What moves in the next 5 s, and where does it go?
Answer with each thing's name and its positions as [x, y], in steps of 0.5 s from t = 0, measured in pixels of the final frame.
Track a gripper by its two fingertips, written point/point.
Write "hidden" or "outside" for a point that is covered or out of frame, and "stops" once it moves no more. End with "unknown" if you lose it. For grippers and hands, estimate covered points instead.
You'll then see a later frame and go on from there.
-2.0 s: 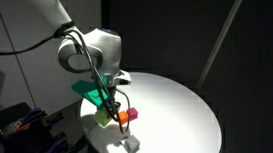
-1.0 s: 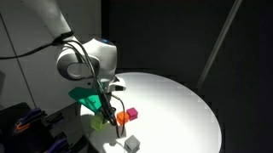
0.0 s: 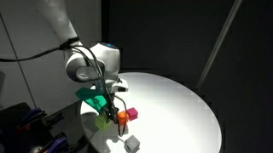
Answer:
yellow-green cube: [103, 122] [103, 121] [105, 120] [106, 119] [108, 119] [110, 119] [112, 119] stops
gripper: [108, 123]/[101, 117] [107, 122]/[101, 117] [108, 120]/[102, 115] [109, 119]/[104, 113] [112, 120]/[106, 115] [114, 121]/[109, 115] [116, 120]/[110, 115] [117, 120]/[111, 115] [118, 120]/[112, 115] stops

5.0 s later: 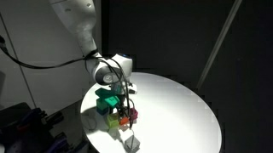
gripper: [119, 121]/[112, 114] [121, 121]/[111, 112] [122, 120]/[112, 111] [123, 118]/[113, 109] [124, 113]/[113, 104] [123, 109]/[113, 100] [118, 107]/[109, 98] [107, 102]/[98, 92] [98, 92]/[88, 82] [87, 84]/[76, 73] [79, 76]/[68, 65]

